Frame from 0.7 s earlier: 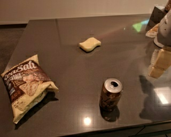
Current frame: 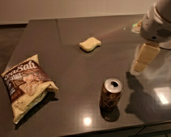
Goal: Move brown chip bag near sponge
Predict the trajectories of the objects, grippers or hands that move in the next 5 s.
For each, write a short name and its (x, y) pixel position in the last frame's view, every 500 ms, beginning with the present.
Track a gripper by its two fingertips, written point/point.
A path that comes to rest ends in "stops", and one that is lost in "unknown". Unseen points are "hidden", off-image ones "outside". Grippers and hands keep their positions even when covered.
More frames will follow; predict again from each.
brown chip bag: (27, 86) (27, 86) (27, 86) (27, 86) (27, 86) (27, 86) (27, 84) (29, 81) (33, 75) (47, 64) (59, 57)
robot gripper: (134, 73)/(133, 31) (111, 74)/(112, 32) (88, 75)/(90, 34) (74, 86)/(77, 45) (60, 96)/(63, 56) (49, 105)/(52, 64) (46, 100)/(48, 74) (47, 89)/(49, 80) (53, 78)/(54, 75) (67, 64)/(67, 61) (78, 55)/(78, 52)

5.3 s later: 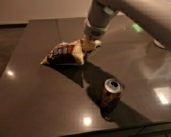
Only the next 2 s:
brown chip bag: (69, 54) (77, 54) (83, 55) (84, 57) (83, 58)
robot gripper: (87, 53)/(88, 50) (96, 55)/(97, 52) (102, 58)/(102, 55) (104, 61)/(104, 55) (103, 65)/(102, 49)

